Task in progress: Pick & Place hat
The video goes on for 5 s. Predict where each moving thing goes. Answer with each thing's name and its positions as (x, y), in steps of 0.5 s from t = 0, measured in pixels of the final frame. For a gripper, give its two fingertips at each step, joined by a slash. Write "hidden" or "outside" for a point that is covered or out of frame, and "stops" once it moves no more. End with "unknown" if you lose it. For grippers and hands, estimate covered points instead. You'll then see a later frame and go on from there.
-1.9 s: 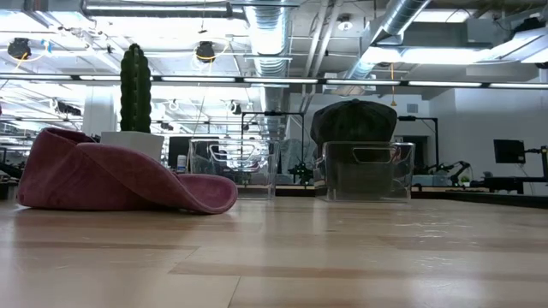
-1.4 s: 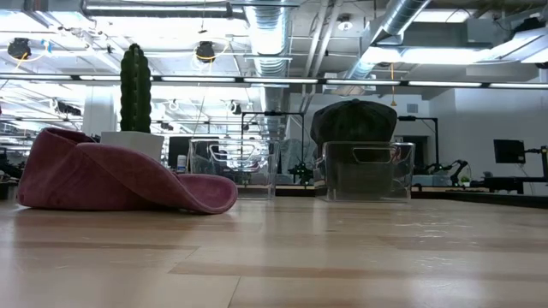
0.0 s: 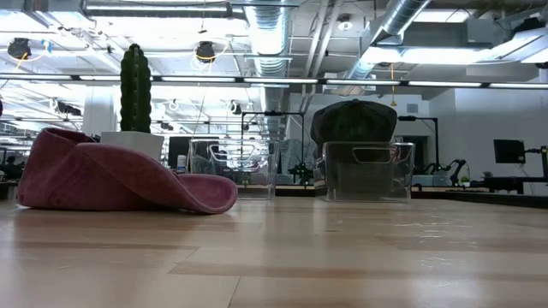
maroon baseball cap: hidden hidden hidden hidden hidden hidden hidden hidden hidden (283, 22) (274, 39)
robot's left gripper: outside outside outside outside outside outside outside outside outside outside (202, 2)/outside

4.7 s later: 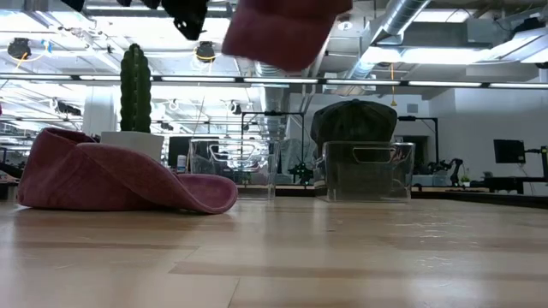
maroon baseball cap: (283, 22) (268, 50) (257, 87) (247, 127) (253, 135) (251, 139) (250, 148) (250, 153) stops
robot's left gripper: outside (179, 9)/outside (185, 41)/(183, 35) (199, 87)/(200, 84) (211, 104)/(212, 101) (211, 109)/(213, 107) (211, 109)/(213, 107) (212, 108)/(214, 106) (212, 107)/(213, 106) (207, 115)/(207, 113) (189, 98)/(184, 93)
robot's right gripper: outside outside (267, 48)/(267, 48) (252, 95)/(252, 95) (264, 98)/(264, 98) (262, 99)/(262, 99) (254, 106)/(254, 106) (255, 120)/(255, 121) (259, 112)/(259, 114) (266, 83)/(261, 92) (274, 56)/(263, 70)

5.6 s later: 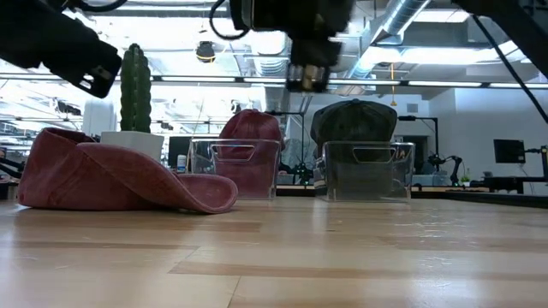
maroon baseball cap: (116, 175) (116, 175) (116, 175) (116, 175) (116, 175) (116, 175) (116, 175) (123, 172) (215, 122) (307, 73) (259, 44)
robot's left gripper: (112, 54)/(95, 42) (110, 50)/(92, 37) (112, 40)/(94, 26) (99, 38)/(79, 22) outside outside outside outside outside (13, 24)/outside (46, 26)/(12, 9)
robot's right gripper: (347, 27)/(340, 53) (367, 113)/(353, 125) (317, 25)/(317, 36) outside (199, 69)/(205, 75) (151, 118)/(163, 120) (154, 144)/(175, 145) (126, 179)/(145, 178) (222, 109)/(223, 109) (363, 19)/(363, 19) (302, 1)/(303, 1)

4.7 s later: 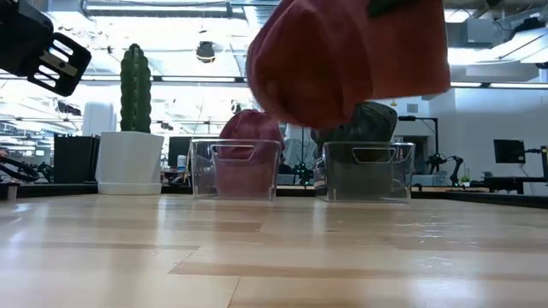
maroon baseball cap: (344, 53) (203, 39) (116, 21) (269, 26) (323, 19) (351, 7) hidden hidden hidden hidden hidden
robot's left gripper: (34, 30)/outside (46, 25)/(12, 8) (47, 24)/(14, 7) (48, 23)/(15, 5) (53, 24)/(22, 8) (77, 34)/(52, 19) (71, 34)/(45, 18) (71, 34)/(45, 18) (71, 33)/(44, 16) outside outside
robot's right gripper: (372, 17)/(372, 17) outside outside outside (408, 22)/(408, 22) outside outside outside outside outside outside

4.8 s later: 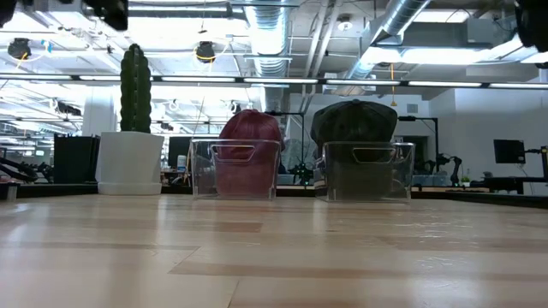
maroon baseball cap: hidden hidden hidden hidden hidden hidden hidden hidden (287, 4) (267, 6) (259, 9)

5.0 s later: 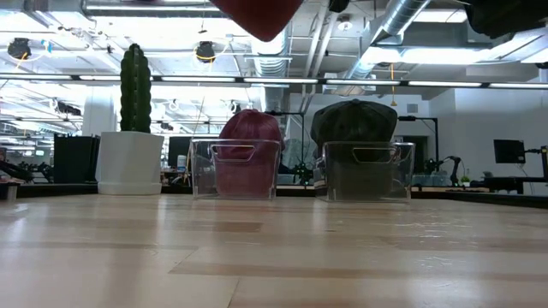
maroon baseball cap: (259, 9) (238, 5) (228, 5) (234, 3) (251, 4) (269, 8) (259, 6) (257, 8) (267, 8) (274, 7) hidden

